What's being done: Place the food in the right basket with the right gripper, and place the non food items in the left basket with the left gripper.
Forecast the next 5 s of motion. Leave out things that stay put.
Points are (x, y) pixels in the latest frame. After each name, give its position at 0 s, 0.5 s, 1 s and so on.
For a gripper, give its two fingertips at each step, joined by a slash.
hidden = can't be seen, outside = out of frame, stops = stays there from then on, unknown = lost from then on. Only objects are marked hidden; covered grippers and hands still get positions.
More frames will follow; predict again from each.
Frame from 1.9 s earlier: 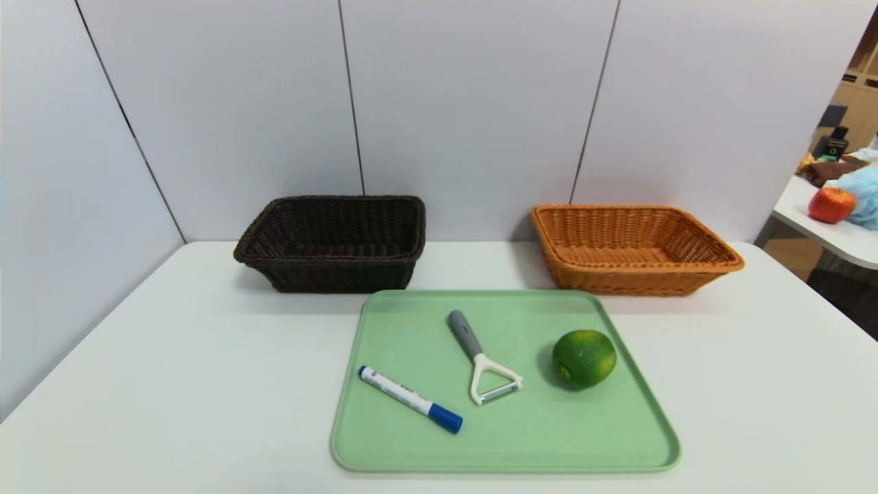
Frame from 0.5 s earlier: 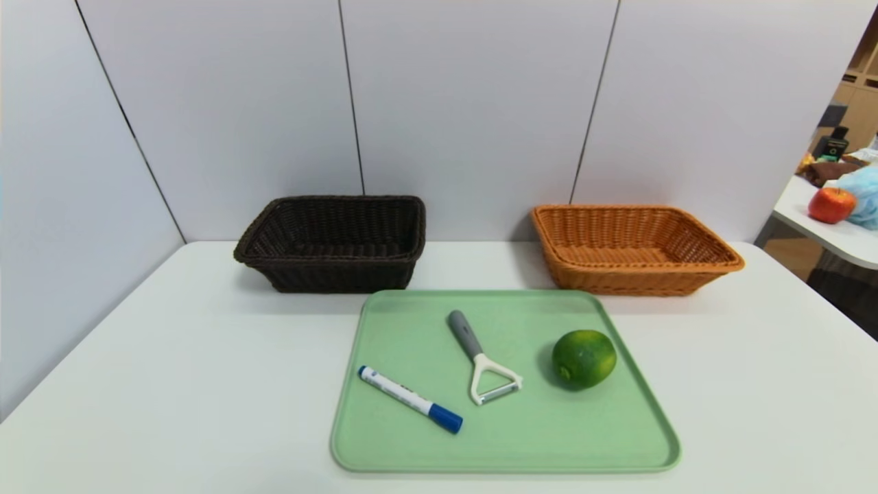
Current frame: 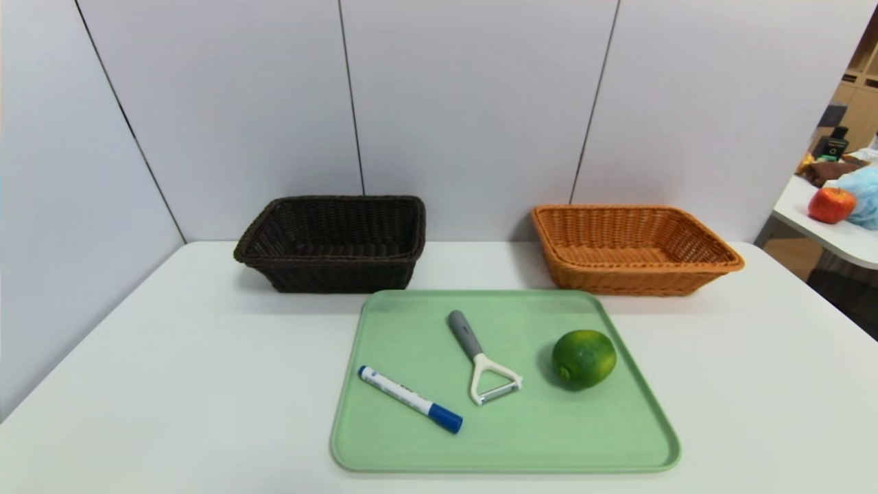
robot's left gripper: outside outside (1, 402)/(99, 425) (95, 367)/(175, 387) (183, 341)/(245, 362) (199, 346)/(259, 368) (222, 337)/(280, 362) (236, 334)/(293, 358) (274, 325)/(327, 355) (298, 318)/(361, 343) (294, 332)/(371, 344)
robot's right gripper: outside outside (863, 422)/outside (764, 380)/(825, 370) (741, 404)/(790, 377) (740, 398)/(789, 373) (716, 404)/(747, 371) (699, 399)/(739, 372) (695, 399)/(734, 368) (688, 405)/(725, 370) (683, 402)/(721, 369)

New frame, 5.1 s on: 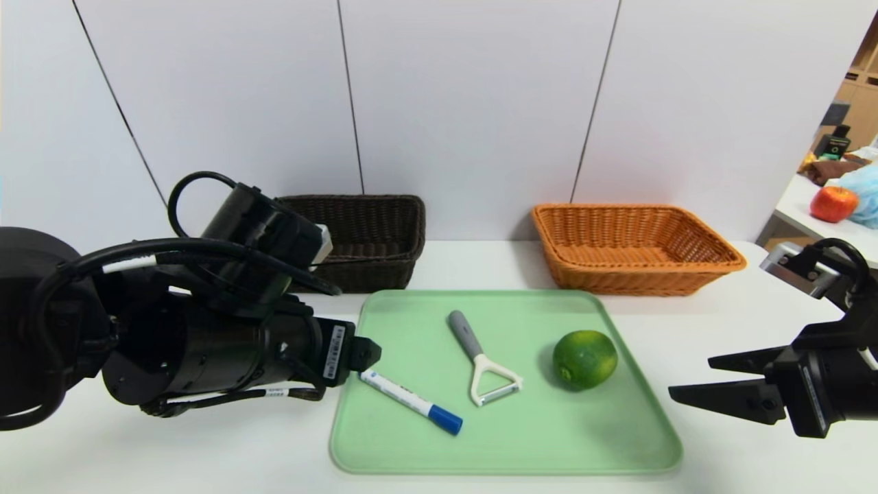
white marker with blue cap: (409, 399) (409, 399) (409, 399) (409, 399) (409, 399) (409, 399) (409, 399) (409, 399) (409, 399) (409, 399) (403, 363)
robot's left gripper: (297, 336)/(375, 347) (303, 357)/(385, 361) (313, 358)/(391, 381) (344, 337)/(390, 398) (383, 342)/(386, 425) (418, 351)/(407, 433) (419, 358)/(409, 434) (420, 361)/(411, 434) (420, 362)/(411, 434) (420, 375)/(416, 414) (416, 395)/(415, 401)

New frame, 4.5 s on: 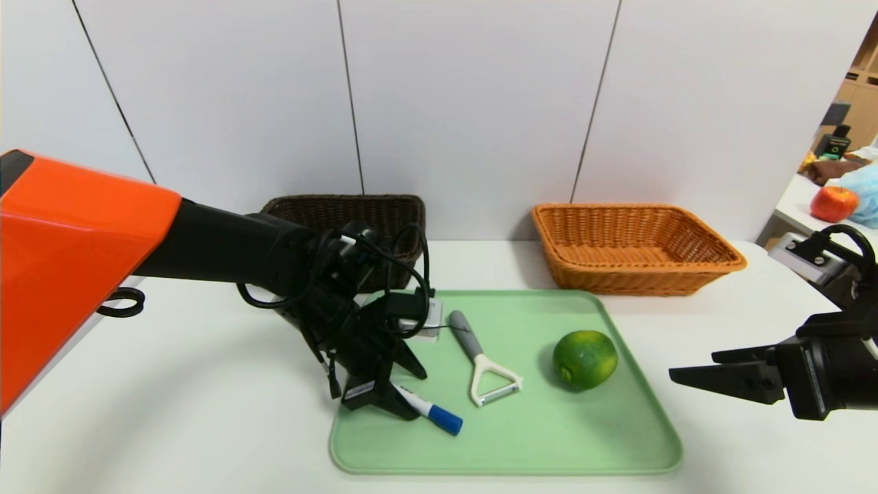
white marker with blue cap: (409, 399) (403, 360) (397, 321) (367, 233) (337, 211) (333, 229) (339, 248) (343, 261) hidden hidden hidden
robot's left gripper: (420, 377)/(416, 413) (416, 395)/(415, 401) (407, 327)/(406, 333) (366, 222)/(367, 227) (334, 210)/(335, 214) (331, 223)/(334, 231) (329, 209)/(338, 239) (370, 196)/(388, 231) (431, 230)/(447, 275) (465, 263)/(476, 318) (468, 306)/(493, 358)
robot's right gripper: (684, 384)/(725, 363) (685, 384)/(725, 363) (685, 382)/(727, 362) (685, 386)/(725, 366) (685, 392)/(725, 371) (685, 395)/(725, 375) (686, 396)/(726, 375) (690, 394)/(730, 373) (693, 392)/(734, 371) stops

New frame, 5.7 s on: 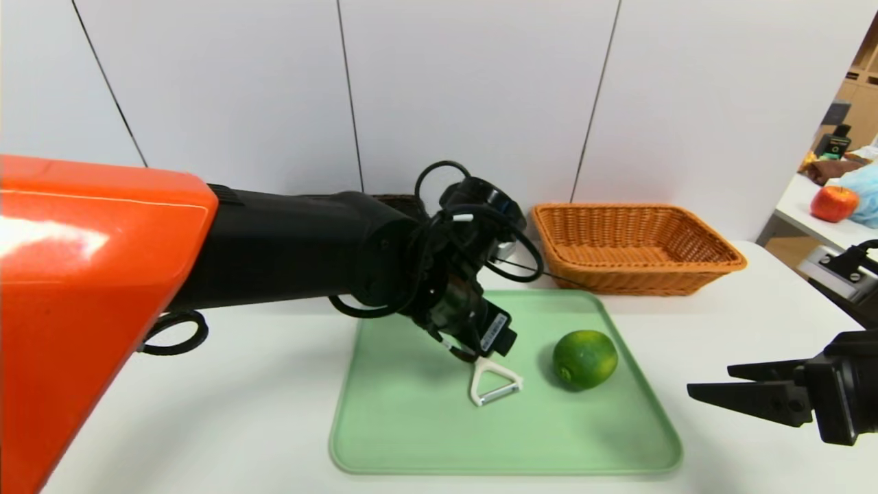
white peeler with grey handle: (481, 358) (481, 358) (481, 358) (481, 358) (481, 358) (481, 358) (481, 358) (481, 358) (473, 359) (466, 360) (457, 354)
robot's left gripper: (447, 299)/(505, 338) (430, 310)/(492, 341) (431, 315)/(497, 336) (430, 328)/(498, 337) (431, 334)/(498, 337) (428, 337)/(493, 340) (433, 330)/(497, 330) (426, 327)/(488, 326) (424, 328)/(486, 327) (441, 328)/(470, 327) (452, 322)/(462, 322)
robot's right gripper: (703, 401)/(742, 378) (703, 404)/(741, 380) (704, 406)/(740, 381) (705, 405)/(741, 381) (708, 412)/(744, 386) (713, 415)/(747, 388) (714, 420)/(748, 392) (714, 423)/(748, 394) (716, 422)/(750, 394) (718, 416)/(752, 389) (720, 415)/(754, 387)

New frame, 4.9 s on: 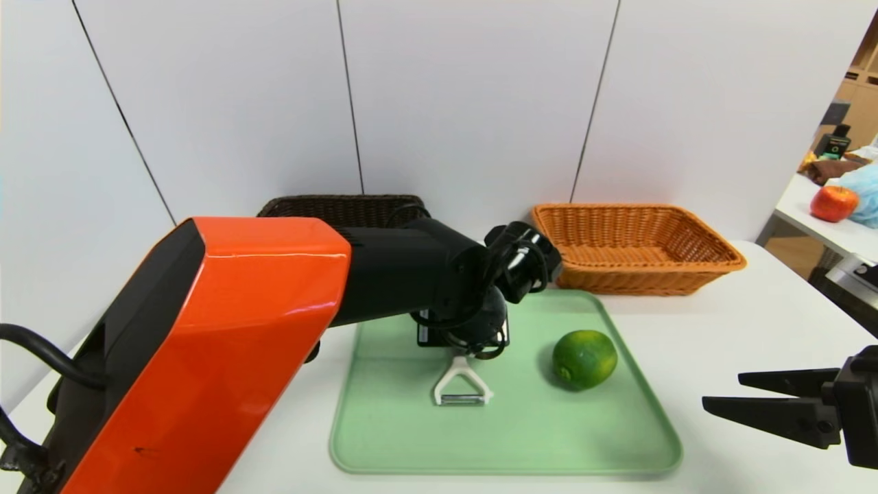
white peeler with grey handle: (461, 360) (440, 337) (346, 281) (295, 238) (302, 228) (319, 226) (324, 220) (329, 218) (334, 221) (338, 229) (341, 243)
robot's left gripper: (452, 325)/(462, 325) (435, 302)/(446, 302) (354, 252)/(365, 254) (307, 213)/(315, 218) (340, 204)/(345, 211) (347, 218)/(350, 225) (350, 210)/(353, 217) (354, 197)/(358, 204) (359, 207)/(363, 213) (360, 208)/(363, 214) (354, 196)/(369, 221)
robot's right gripper: (720, 415)/(754, 387) (723, 416)/(757, 387) (728, 419)/(760, 388) (729, 420)/(761, 389) (731, 423)/(764, 392) (734, 427)/(770, 398) (737, 427)/(772, 400) (739, 432)/(775, 404) (744, 437)/(780, 407) stops

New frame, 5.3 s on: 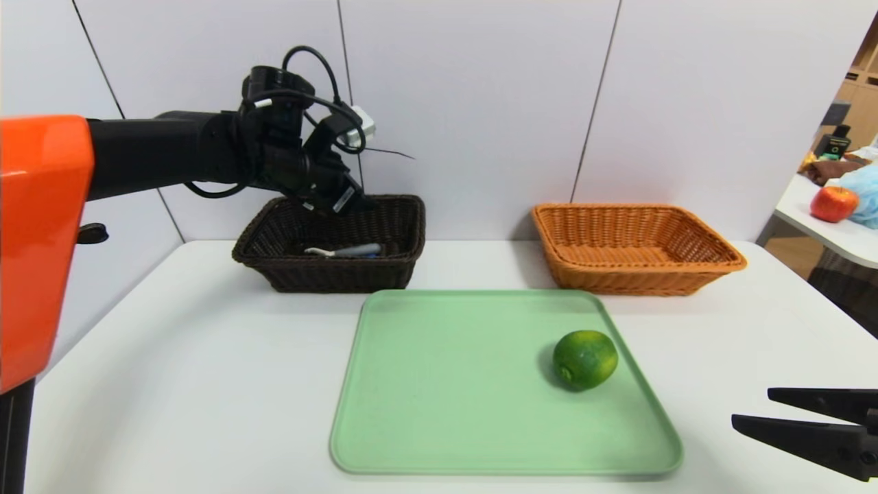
robot's left gripper: (348, 172)/(376, 201) (322, 191)/(370, 208) (275, 259)/(345, 273) (244, 314)/(322, 331) (231, 320)/(311, 340) (233, 320)/(313, 341) (242, 318)/(321, 340) (246, 324)/(325, 346) (251, 326)/(329, 349) (257, 327)/(334, 349) (257, 331)/(333, 353)
robot's right gripper: (751, 435)/(786, 404) (752, 429)/(786, 397) (742, 409)/(773, 376) (715, 373)/(749, 350) (674, 340)/(706, 315) (636, 328)/(664, 293) (609, 305)/(659, 295) (579, 317)/(652, 330) (567, 338)/(645, 358) (546, 348)/(623, 367) (545, 355)/(620, 373)

